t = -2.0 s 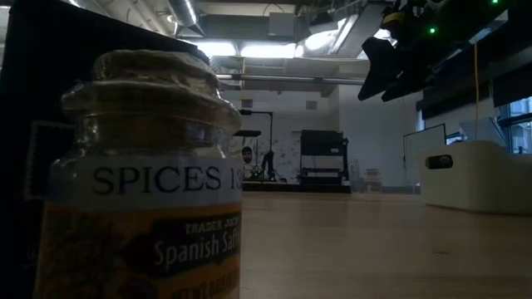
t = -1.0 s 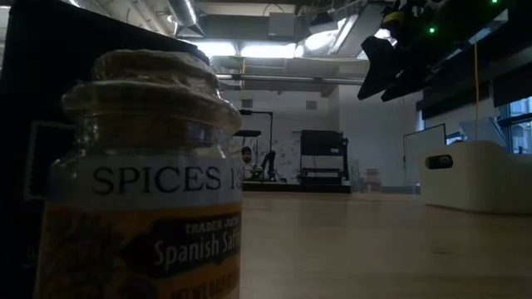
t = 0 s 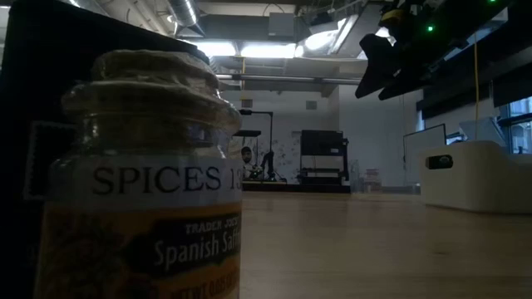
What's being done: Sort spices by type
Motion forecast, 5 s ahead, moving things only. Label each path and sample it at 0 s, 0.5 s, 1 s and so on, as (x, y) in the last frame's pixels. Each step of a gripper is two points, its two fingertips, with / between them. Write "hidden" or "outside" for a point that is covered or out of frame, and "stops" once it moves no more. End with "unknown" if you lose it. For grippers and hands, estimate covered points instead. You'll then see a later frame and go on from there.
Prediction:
left gripper: outside outside outside (144, 75)/(168, 71) (169, 90)/(189, 87) (183, 120)/(202, 118) (183, 149)/(201, 146) (181, 164)/(199, 162) stops

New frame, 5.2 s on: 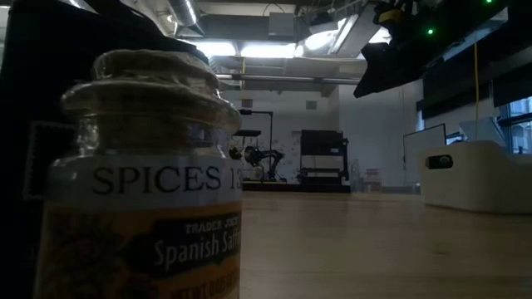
left gripper: (181, 168)/(199, 166) (181, 165)/(201, 163) (181, 159)/(203, 157) (182, 153)/(204, 152) (190, 125)/(211, 122) (202, 102)/(219, 93) (215, 82)/(228, 66) (201, 20)/(217, 23) (130, 24)/(152, 21) outside (58, 100)/(96, 91)
right gripper: (355, 96)/(376, 91) (355, 96)/(376, 91) (355, 96)/(376, 91) (355, 96)/(376, 91) (355, 96)/(376, 91) (354, 95)/(375, 91) (352, 93)/(373, 91) (342, 91)/(362, 94) (311, 87)/(320, 108) (276, 64)/(279, 69) (218, 20)/(226, 26)

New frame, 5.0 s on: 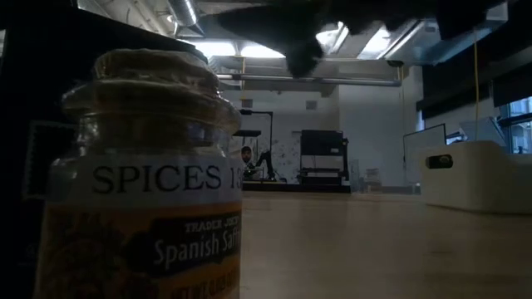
black spice tin: (98, 162) (97, 164) (89, 194) (79, 237) (79, 237) (79, 237) (94, 234) (119, 224) (157, 134) (196, 19) (199, 6)
left gripper: (58, 100)/(96, 91) (58, 150)/(98, 142) (57, 187)/(96, 177) (79, 171)/(113, 162) (131, 116)/(158, 110) (108, 151)/(160, 135) (86, 220)/(156, 194) (107, 235)/(165, 211) (147, 138)/(186, 135) (182, 12)/(207, 34) (179, 0)/(204, 25)
right gripper: (214, 17)/(223, 23) (165, 32)/(158, 17) (155, 67)/(134, 34) (195, 109)/(172, 77) (259, 160)/(273, 150) (298, 195)/(336, 210) (305, 206)/(335, 225) (304, 202)/(333, 219) outside outside outside

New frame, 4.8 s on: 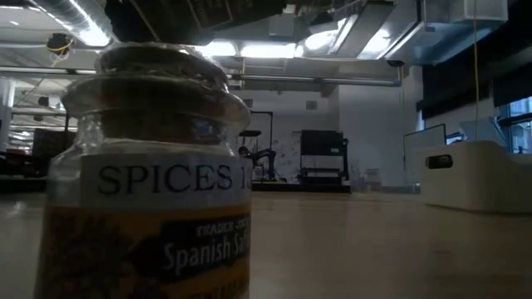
black spice tin: (199, 7) (198, 6) (208, 7) (283, 23) (358, 40) (423, 62) (446, 103) (468, 145) (482, 170) hidden hidden
left gripper: (179, 0)/(204, 25) (179, 0)/(204, 25) (183, 0)/(212, 40) (168, 22)/(198, 45) (153, 44)/(184, 50) (142, 66)/(174, 58) (147, 84)/(177, 75) (151, 101)/(181, 93) (154, 112)/(183, 104) stops
right gripper: outside outside outside outside outside (406, 57)/(428, 68) (432, 100)/(455, 109) (458, 144)/(482, 150) (472, 169)/(496, 173) (467, 168)/(490, 171) (463, 166)/(484, 168)

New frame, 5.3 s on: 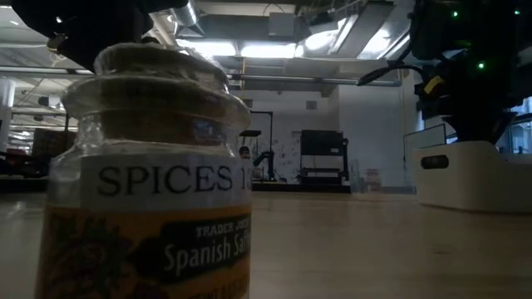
glass saffron jar with cork lid: (150, 187) (150, 187) (150, 187) (150, 187) (150, 187) (172, 191) (234, 202) (271, 168) (313, 74) (338, 79) (361, 107)
left gripper: (154, 112)/(183, 104) (154, 112)/(183, 104) (190, 86)/(217, 74) (184, 86)/(214, 72) (125, 149)/(167, 134) (102, 236)/(156, 210) (143, 250)/(189, 220) (183, 240)/(210, 213) (197, 235)/(224, 202) (193, 204)/(215, 182) (187, 170)/(205, 162)
right gripper: (460, 164)/(480, 166) (441, 118)/(454, 120) (411, 97)/(420, 101) (380, 67)/(386, 73) (313, 41)/(321, 50) (222, 60)/(222, 61) (208, 110)/(187, 110) (226, 106)/(222, 111) (279, 53)/(283, 39) (316, 70)/(325, 58) (346, 107)/(362, 96)

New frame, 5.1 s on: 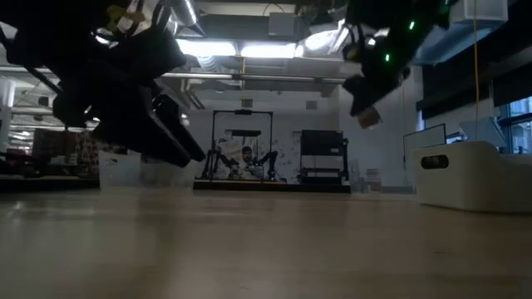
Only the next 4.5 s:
glass saffron jar with cork lid: (366, 112) (369, 141) (371, 171) (373, 179) stops
left gripper: (186, 164)/(203, 158) (193, 175)/(209, 158) (195, 181)/(211, 160) (195, 181)/(210, 161) (205, 171)/(211, 160) (188, 112)/(220, 108) (94, 69)/(98, 56) outside outside outside
right gripper: (352, 115)/(370, 104) (356, 140)/(375, 135) (358, 165)/(378, 162) (351, 161)/(372, 159) (332, 109)/(347, 114) (315, 62)/(317, 79) (313, 36)/(316, 43) (307, 48)/(311, 52) (290, 47)/(293, 52) (288, 38)/(291, 43)

